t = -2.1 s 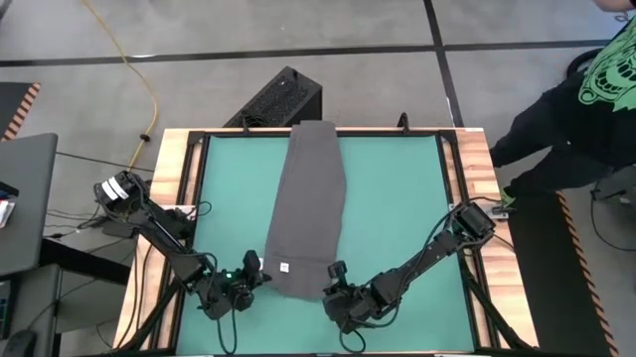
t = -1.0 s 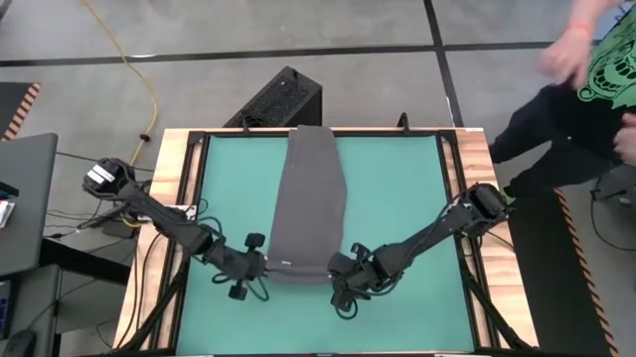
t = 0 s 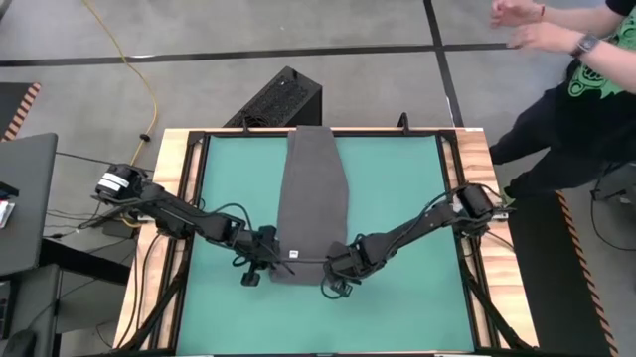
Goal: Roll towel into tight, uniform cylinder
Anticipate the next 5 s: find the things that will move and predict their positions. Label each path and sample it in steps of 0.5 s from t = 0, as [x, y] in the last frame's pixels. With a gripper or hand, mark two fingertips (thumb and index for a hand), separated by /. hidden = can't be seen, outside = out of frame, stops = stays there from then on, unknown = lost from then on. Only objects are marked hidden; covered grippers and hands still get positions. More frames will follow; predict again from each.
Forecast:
hand on the left: [499, 8]/[491, 22] [534, 3]/[524, 6] [524, 4]/[513, 12] [515, 9]/[507, 22] outside [489, 7]/[484, 18] outside outside outside outside outside
hand on the right: [521, 32]/[508, 45] [590, 50]/[584, 64] [611, 123]/[622, 150] [590, 179]/[597, 204] outside [534, 96]/[528, 114] [505, 75]/[503, 91] [431, 27]/[428, 42] [408, 29]/[404, 42] outside outside
robot's left gripper: [272, 268]/[272, 268] [275, 260]/[274, 263] [280, 256]/[276, 267] [279, 254]/[274, 268] [279, 253]/[273, 268] [276, 256]/[270, 270] [270, 256]/[263, 271] [274, 268]/[265, 282] [280, 259]/[271, 272] [283, 237]/[277, 251] [283, 238]/[276, 251]
robot's right gripper: [348, 272]/[349, 270] [347, 274]/[348, 271] [342, 273]/[343, 267] [329, 281]/[328, 265] [323, 290]/[320, 275] [319, 279]/[317, 264] [320, 271]/[320, 256] [319, 267]/[319, 253] [319, 267]/[319, 253] [319, 266]/[318, 252] [336, 282]/[329, 270]

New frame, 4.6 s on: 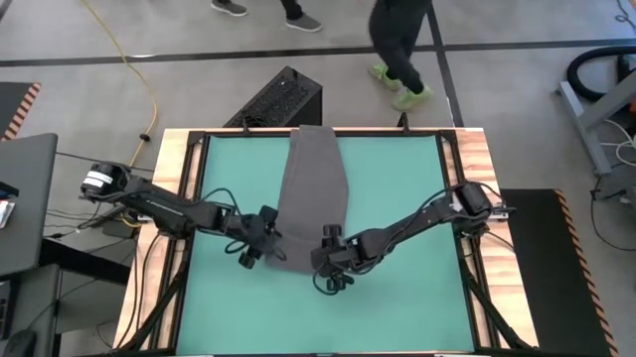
robot's left gripper: [283, 237]/[277, 250] [282, 238]/[276, 251] [282, 237]/[275, 251] [281, 240]/[274, 253] [281, 243]/[273, 256] [278, 251]/[270, 263] [277, 254]/[268, 267] [284, 246]/[275, 258] [285, 250]/[281, 254] [285, 252]/[283, 254] [288, 250]/[288, 250]
robot's right gripper: [319, 266]/[318, 251] [338, 284]/[328, 275] [335, 271]/[327, 263] [336, 266]/[330, 257] [334, 266]/[334, 265] [328, 265]/[328, 264] [339, 260]/[340, 259] [335, 264]/[335, 263] [334, 253]/[334, 252] [351, 240]/[351, 239] [350, 232]/[351, 231]

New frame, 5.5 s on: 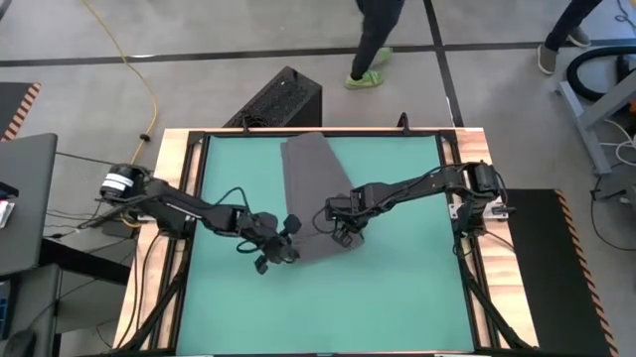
hand on the right: outside outside outside outside outside [434, 11]/[441, 14] [442, 34]/[447, 38] [436, 42]/[443, 45] [443, 40]/[450, 42] [442, 41]/[449, 43] [438, 43]/[445, 45]
robot's left gripper: [301, 255]/[301, 255] [306, 241]/[306, 241] [303, 239]/[303, 239] [301, 234]/[301, 234] [296, 234]/[296, 234] [295, 233]/[295, 233] [291, 235]/[291, 235] [281, 242]/[281, 242] stops
robot's right gripper: [349, 227]/[350, 226] [348, 228]/[350, 226] [352, 226]/[353, 221] [351, 250]/[347, 246] [352, 247]/[347, 237] [339, 228]/[335, 218] [343, 229]/[339, 220] [339, 246]/[338, 237] [352, 249]/[345, 241] [346, 249]/[338, 237] [347, 252]/[339, 240]

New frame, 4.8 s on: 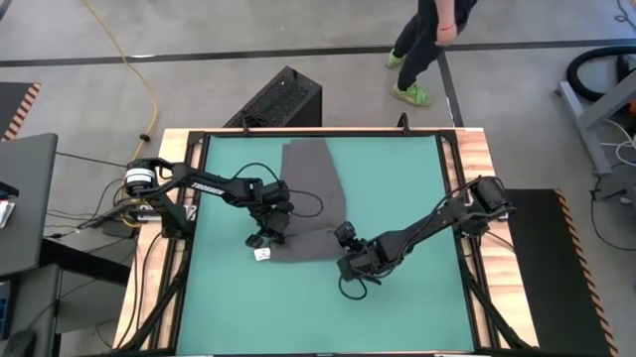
gray towel: [309, 203] [309, 203] [309, 203] [311, 206] [318, 211] [320, 212] [321, 212] [317, 211] [311, 209] [308, 207] [306, 207]
hand on the right: [437, 43]/[444, 45] [440, 45]/[447, 47] [438, 47]/[445, 49] [467, 51]/[475, 53] [511, 60]/[519, 63] outside outside outside outside outside outside
robot's left gripper: [280, 243]/[280, 243] [281, 243]/[281, 243] [281, 243]/[281, 243] [284, 242]/[284, 242] [300, 230]/[300, 230] [304, 225]/[304, 225] [304, 227]/[304, 227] [300, 233]/[300, 233] stops
robot's right gripper: [348, 253]/[339, 241] [344, 251]/[336, 239] [341, 253]/[333, 242] [337, 253]/[337, 252] [338, 253]/[338, 253] [339, 258]/[339, 257] [348, 258]/[348, 258] [352, 249]/[352, 249] [355, 235]/[355, 235] [351, 218]/[351, 218] [344, 219]/[344, 219]

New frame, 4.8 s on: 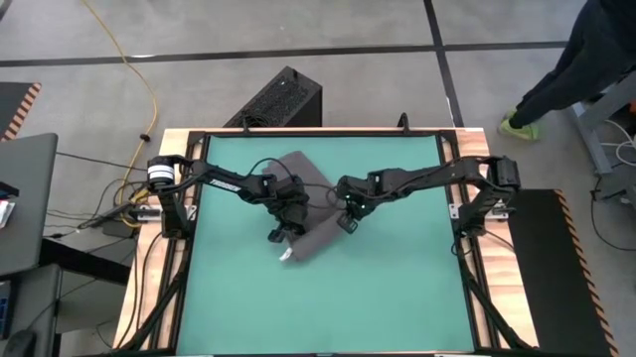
gray towel: [307, 207] [304, 206] [304, 206] [303, 206] [303, 206] [302, 208] [296, 217] [291, 223] [289, 221] stops
robot's left gripper: [298, 236]/[298, 236] [299, 230]/[299, 230] [305, 236]/[305, 236] [311, 245]/[311, 245] [306, 245]/[306, 245] [301, 248]/[301, 248] [287, 262]/[287, 262] [275, 269]/[275, 269] [275, 262]/[275, 262] [290, 222]/[290, 222] [289, 188]/[289, 188]
robot's right gripper: [347, 215]/[347, 215] [341, 224]/[341, 223] [340, 223]/[340, 223] [338, 224]/[338, 223] [345, 221]/[347, 216] [328, 233]/[328, 223] [327, 242]/[328, 233] [317, 231]/[318, 221] [311, 192]/[314, 183] [312, 189]/[315, 180] [310, 186]/[315, 177]

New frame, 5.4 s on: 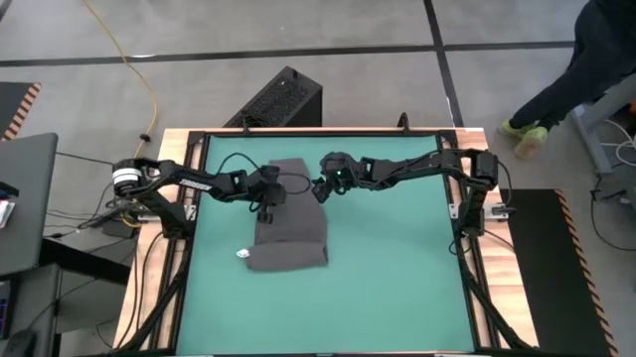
gray towel: [288, 218] [290, 229] [291, 238] stops
robot's left gripper: [282, 200]/[282, 200] [288, 217]/[288, 217] [289, 218]/[289, 218] [289, 218]/[289, 218] [289, 217]/[289, 217] [289, 217]/[289, 217] [289, 218]/[289, 218] [291, 210]/[291, 210] [269, 267]/[269, 267] [276, 275]/[276, 275] [283, 271]/[283, 271]
robot's right gripper: [311, 182]/[320, 173] [323, 197]/[332, 189] [316, 202]/[325, 193] [313, 208]/[316, 204] [295, 220]/[297, 216] [318, 214]/[321, 207] [328, 211]/[331, 205] [336, 233]/[336, 225] [326, 276]/[324, 268] [322, 285]/[320, 277] [327, 280]/[325, 272]

